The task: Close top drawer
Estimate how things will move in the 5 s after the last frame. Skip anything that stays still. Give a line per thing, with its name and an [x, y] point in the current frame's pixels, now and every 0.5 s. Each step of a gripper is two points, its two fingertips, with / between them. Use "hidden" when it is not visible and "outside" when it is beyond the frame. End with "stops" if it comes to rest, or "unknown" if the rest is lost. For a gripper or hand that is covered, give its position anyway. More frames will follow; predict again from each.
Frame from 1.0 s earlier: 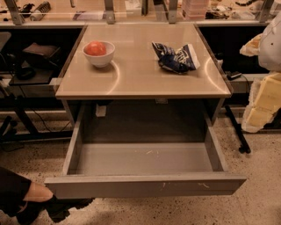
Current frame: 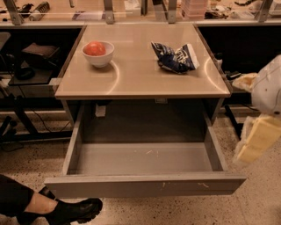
grey top drawer: [145, 150] [145, 150] [145, 150] [145, 150] [145, 150] [145, 149] [144, 147] [144, 144] [144, 139] [144, 136] [143, 132]
robot gripper with yellow padded fingers: [233, 83]/[239, 163] [225, 102]/[234, 182] [218, 120]/[228, 201] [215, 140]/[225, 216] [221, 164]/[227, 221] [221, 180]/[225, 223] [211, 179]/[214, 223] [204, 175]/[206, 223] [205, 167]/[205, 223] [203, 162]/[202, 218] [201, 154]/[200, 208]

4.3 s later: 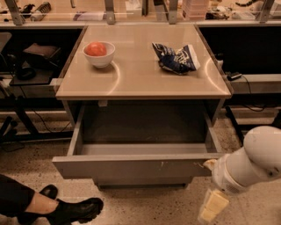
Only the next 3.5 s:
grey top drawer: [144, 138] [143, 133] [143, 129] [142, 125] [141, 124] [140, 122] [140, 120] [140, 118]
robot gripper with yellow padded fingers: [203, 164]/[203, 221] [202, 157]/[200, 211] [200, 150]/[198, 202] [197, 144]/[195, 193] [192, 141]/[191, 188] [188, 137]/[187, 181] [186, 131]/[186, 172] [185, 125]/[184, 163]

